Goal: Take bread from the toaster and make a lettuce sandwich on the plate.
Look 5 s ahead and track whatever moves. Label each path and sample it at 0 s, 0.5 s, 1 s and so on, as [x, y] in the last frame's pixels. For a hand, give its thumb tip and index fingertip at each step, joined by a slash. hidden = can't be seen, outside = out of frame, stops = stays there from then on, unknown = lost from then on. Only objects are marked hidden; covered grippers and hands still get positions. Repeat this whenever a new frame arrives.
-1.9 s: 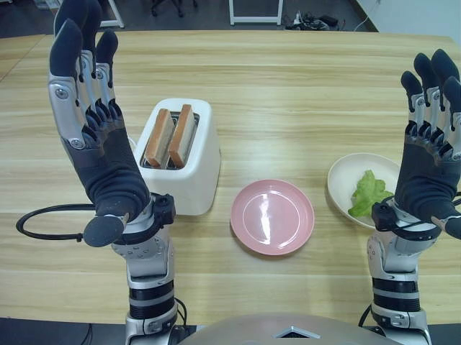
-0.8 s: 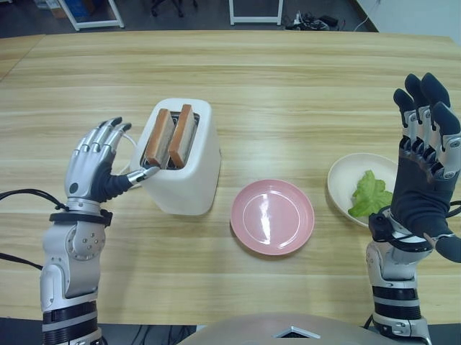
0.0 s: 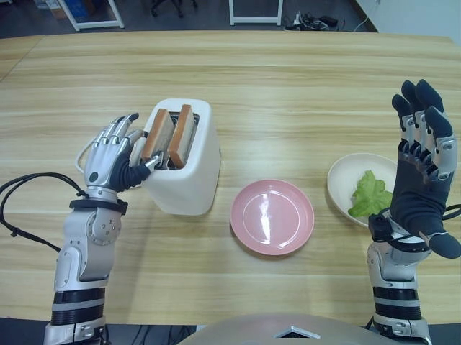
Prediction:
bread slice: [159, 144] [162, 143] [149, 125] [150, 91] [222, 141] [270, 207] [273, 219] stops
green lettuce leaf: [372, 197] [372, 197] [372, 197] [372, 197] [372, 197] [372, 197] [372, 197] [372, 197] [372, 198] [372, 190] [372, 177]
left robot hand: [161, 153]/[147, 134] [161, 149]/[151, 137] [139, 122]/[127, 111] [126, 84]/[113, 72] [201, 130]/[193, 116] [261, 196]/[256, 178] [250, 208]/[237, 162] [221, 204]/[196, 119] [192, 201]/[155, 76] [182, 197]/[142, 59] [185, 195]/[148, 58]
right robot hand: [453, 250]/[431, 109] [455, 256]/[442, 115] [455, 256]/[441, 115] [452, 251]/[435, 113] [449, 240]/[433, 105] [448, 236]/[432, 101] [434, 232]/[420, 116] [412, 227]/[402, 142] [390, 221]/[384, 167] [384, 207]/[379, 172] [388, 188]/[381, 162]

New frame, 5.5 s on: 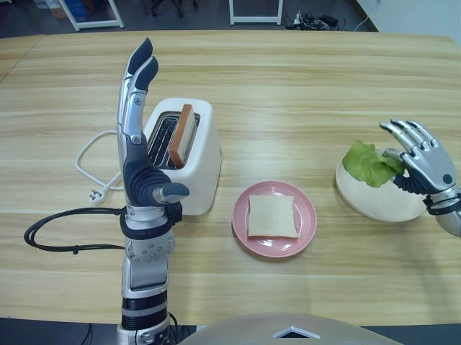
bread slice: [183, 142] [183, 142] [183, 142] [183, 142] [183, 142] [183, 142] [184, 141] [183, 136] [174, 123] [160, 95] [217, 130]
green lettuce leaf: [372, 165] [291, 195] [276, 206] [277, 212] stops
left robot hand: [188, 192]/[154, 58] [192, 189]/[160, 54] [194, 190]/[164, 57] [196, 191]/[168, 61] [198, 191]/[171, 62] [191, 171]/[165, 93] [191, 157]/[169, 129] [187, 146]/[171, 135] [170, 128]/[155, 124] [149, 100]/[131, 90] [208, 136]/[197, 118]
right robot hand: [392, 170]/[384, 152] [308, 196]/[296, 179] [291, 213]/[275, 188] [289, 227]/[271, 192] [294, 235]/[273, 194] [364, 208]/[384, 117] [407, 198]/[459, 89] [391, 211]/[440, 99] [377, 215]/[416, 97] [370, 214]/[404, 100] [369, 207]/[400, 96]

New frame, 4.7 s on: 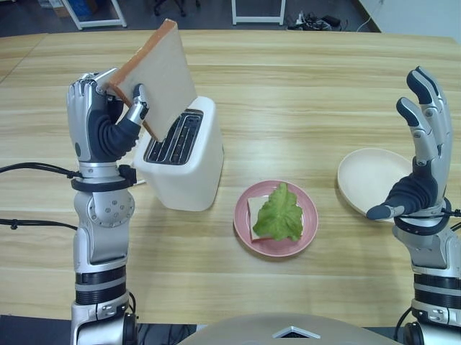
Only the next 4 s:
bread slice: [272, 217] [272, 217] [272, 217] [274, 216] [275, 214] [275, 214] [274, 212] [275, 205] [272, 190]
bread slice: [154, 80] [259, 163] [278, 189] [282, 199] [278, 204] [275, 207] [273, 207] [274, 201] [271, 186]
green lettuce leaf: [278, 213] [278, 213] [278, 213] [280, 213] [282, 212] [282, 212] [282, 210] [282, 204] [279, 189]
pink plate: [274, 218] [274, 218] [274, 218] [276, 217] [279, 215] [278, 215] [277, 213] [278, 206] [275, 191]
left robot hand: [140, 86]/[120, 72] [253, 169]/[249, 149] [265, 202]/[267, 182] [264, 217]/[271, 197] [250, 221]/[257, 191] [227, 215]/[229, 160] [212, 215]/[211, 146] [232, 231]/[235, 201] [238, 226]/[241, 211]
right robot hand: [367, 214]/[400, 101] [370, 203]/[401, 93] [335, 220]/[324, 143] [320, 235]/[296, 176] [317, 243]/[287, 190] [323, 242]/[290, 190] [325, 242]/[293, 195] [314, 246]/[299, 222] [306, 231]/[302, 216]

